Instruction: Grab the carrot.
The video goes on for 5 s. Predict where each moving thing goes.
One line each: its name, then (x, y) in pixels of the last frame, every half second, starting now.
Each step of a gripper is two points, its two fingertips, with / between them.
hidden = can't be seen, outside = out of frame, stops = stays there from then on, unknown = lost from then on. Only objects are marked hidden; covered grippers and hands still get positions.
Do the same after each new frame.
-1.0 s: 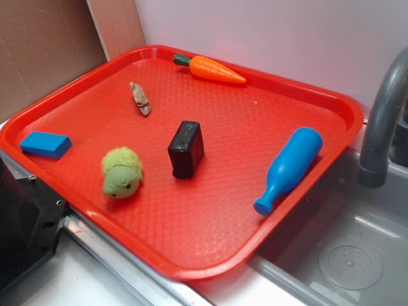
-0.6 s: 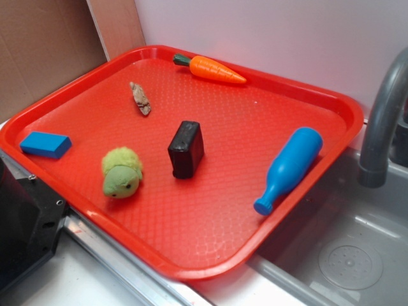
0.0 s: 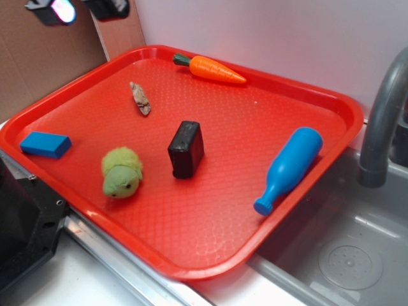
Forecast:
orange toy carrot: (209, 69) (209, 69) (209, 69) (209, 69) (209, 69) (209, 69) (204, 67) (195, 63) (181, 65) (164, 61) (164, 33)
robot's right gripper: (72, 21)/(116, 15) (112, 35)/(152, 31) (130, 34)/(169, 28) (131, 34)/(170, 28) (161, 45)/(201, 42) (176, 58)/(216, 53) (182, 59)/(221, 54) (189, 68)/(228, 63) (179, 76)/(212, 70) (163, 85)/(182, 82) (151, 44)/(170, 44)

